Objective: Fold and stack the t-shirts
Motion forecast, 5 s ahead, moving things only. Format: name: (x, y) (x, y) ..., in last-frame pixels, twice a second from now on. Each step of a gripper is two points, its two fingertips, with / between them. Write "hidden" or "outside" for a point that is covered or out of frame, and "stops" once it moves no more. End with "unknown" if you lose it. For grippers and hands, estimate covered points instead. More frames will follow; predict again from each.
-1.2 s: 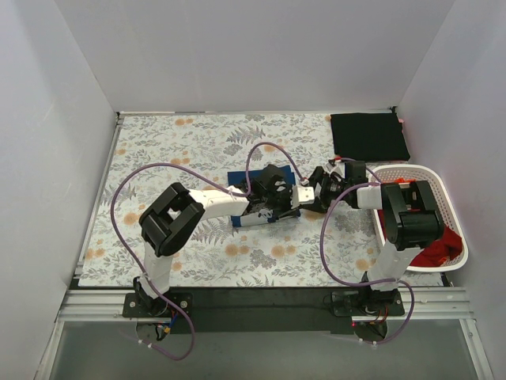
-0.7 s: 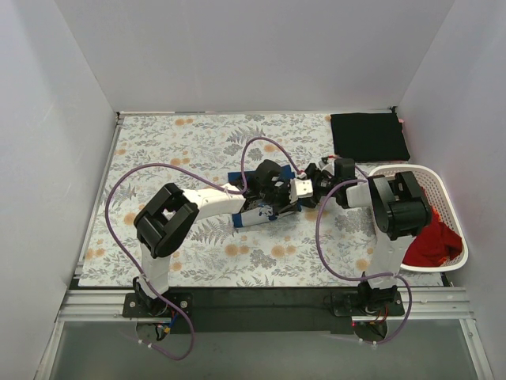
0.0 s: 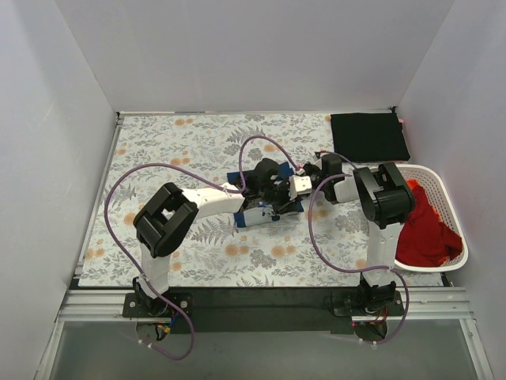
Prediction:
blue printed t-shirt: (265, 195) (282, 171) (301, 152) (321, 137) (340, 125) (350, 122) (356, 123) (361, 128) (364, 132) stops
robot's left gripper: (298, 204)/(299, 210) (274, 175)/(283, 193) (252, 188)/(264, 205) (249, 187)/(262, 203) (249, 187)/(262, 204) (249, 187)/(262, 204) (248, 192)/(260, 208) (250, 191)/(262, 208) (250, 192)/(262, 208) (247, 194)/(259, 209) (236, 186)/(252, 197)
robot's right gripper: (281, 184)/(282, 184) (288, 153)/(288, 153) (310, 132)/(310, 132) (325, 116)/(325, 116) (340, 107)/(340, 107) (350, 101)/(350, 101) (360, 105)/(360, 105) (371, 110)/(371, 110) (376, 116)/(376, 116) (378, 123)/(394, 115) (381, 103)/(406, 95)

